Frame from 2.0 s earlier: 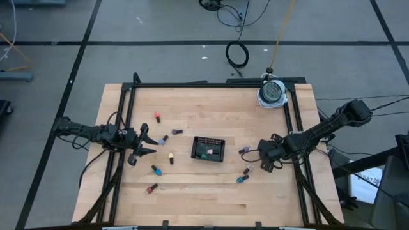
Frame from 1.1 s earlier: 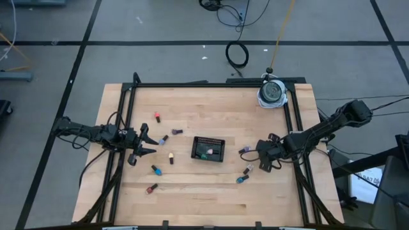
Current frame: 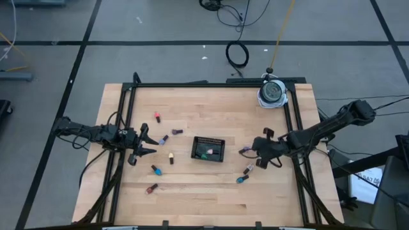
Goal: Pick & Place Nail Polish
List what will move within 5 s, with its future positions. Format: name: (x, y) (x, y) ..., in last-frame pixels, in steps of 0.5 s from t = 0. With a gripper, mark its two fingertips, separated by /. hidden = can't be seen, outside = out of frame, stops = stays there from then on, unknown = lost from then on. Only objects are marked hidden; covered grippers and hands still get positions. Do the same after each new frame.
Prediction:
dark green nail polish bottle: hidden hidden (235, 134) (236, 141) (239, 146) (238, 148) (234, 146) (229, 144) (223, 141) (216, 141) hidden
robot's right gripper: (252, 147)/(252, 145) (235, 125)/(236, 124) (232, 132)/(232, 130) (234, 139)/(233, 137) (238, 148)/(237, 147) (241, 152)/(239, 151) (233, 146)/(232, 145) (223, 144)/(223, 142) (221, 140)/(221, 138) (213, 142)/(212, 140) (204, 147)/(204, 145)

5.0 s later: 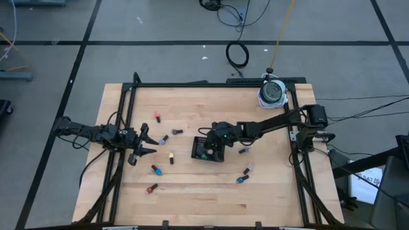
lavender nail polish bottle: (244, 150) (244, 150) (244, 150) (244, 150) hidden hidden hidden hidden hidden (224, 159) (241, 170)
robot's right gripper: (204, 147)/(204, 145) (207, 147)/(207, 144) (209, 148)/(208, 142) (227, 146)/(227, 139) (244, 152)/(243, 146) (243, 153)/(243, 148) (243, 151)/(242, 149) (234, 151)/(234, 149) (228, 149)/(228, 147) (221, 160)/(220, 159) (240, 171)/(238, 169)

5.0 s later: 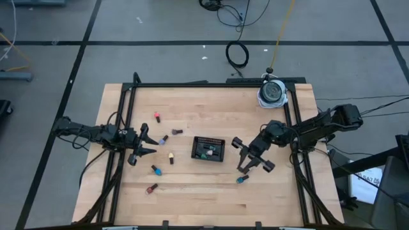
lavender nail polish bottle: (241, 170) (252, 172) (252, 172) (254, 173) (252, 175) (248, 175) (237, 167) (216, 154) (204, 148) hidden (204, 148)
robot's right gripper: (240, 171)/(238, 169) (253, 170)/(251, 169) (254, 168)/(252, 167) (257, 170)/(255, 168) (262, 175)/(260, 174) (252, 174)/(250, 172) (242, 174)/(240, 172) (212, 154)/(212, 152) (198, 146)/(198, 145) stops

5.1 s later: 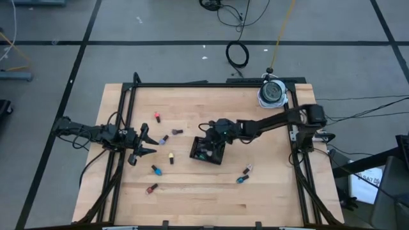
silver glitter nail polish bottle: (248, 169) hidden hidden hidden hidden hidden (241, 142) (240, 141) hidden hidden hidden
robot's right gripper: (200, 147)/(200, 143) (231, 168)/(229, 160) (247, 170)/(245, 163) (247, 170)/(246, 164) (245, 171)/(243, 165) (247, 169)/(246, 165) (247, 167)/(247, 167) (243, 157)/(243, 152) (242, 142)/(240, 136) (238, 143)/(235, 137) (237, 143)/(234, 137)

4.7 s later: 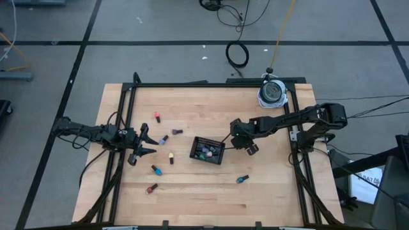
silver glitter nail polish bottle: hidden hidden hidden hidden hidden hidden hidden (234, 133) (237, 140) (251, 160) (264, 166)
robot's right gripper: (238, 143)/(235, 137) (236, 145)/(233, 138) (237, 145)/(234, 140) (237, 147)/(235, 143) (238, 147)/(237, 146) (236, 146)/(235, 144) (234, 137)/(234, 136) (231, 130)/(231, 129) (234, 140)/(234, 139) (250, 162)/(249, 161) (264, 164)/(262, 163)

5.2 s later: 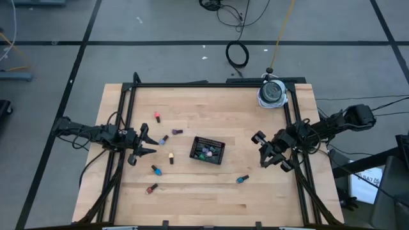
dark green nail polish bottle: (210, 148) (210, 148) (210, 148) (210, 148) (210, 148) hidden hidden hidden hidden (222, 151) (222, 151)
silver glitter nail polish bottle: (263, 165) (261, 165) (225, 141) (210, 116) (201, 127) hidden hidden hidden hidden (217, 148) (217, 148)
black plastic basket: (207, 150) (207, 150) (207, 150) (207, 150) (207, 150) (207, 150) (209, 151) (214, 151) stops
pale pink nail polish bottle: (212, 155) (212, 155) (212, 155) (212, 155) (212, 155) hidden hidden (220, 157) stops
emerald green nail polish bottle: (200, 156) (200, 156) (200, 156) (200, 156) (200, 156) (200, 156) (203, 156) (209, 157) stops
robot's right gripper: (264, 165)/(262, 163) (262, 164)/(260, 162) (222, 141)/(221, 139) (207, 107)/(208, 105) (199, 126)/(199, 125) (204, 155)/(204, 154) (214, 155)/(214, 154) (219, 152)/(219, 150) (219, 155)/(218, 146) (231, 176)/(228, 166) (243, 182)/(240, 172)

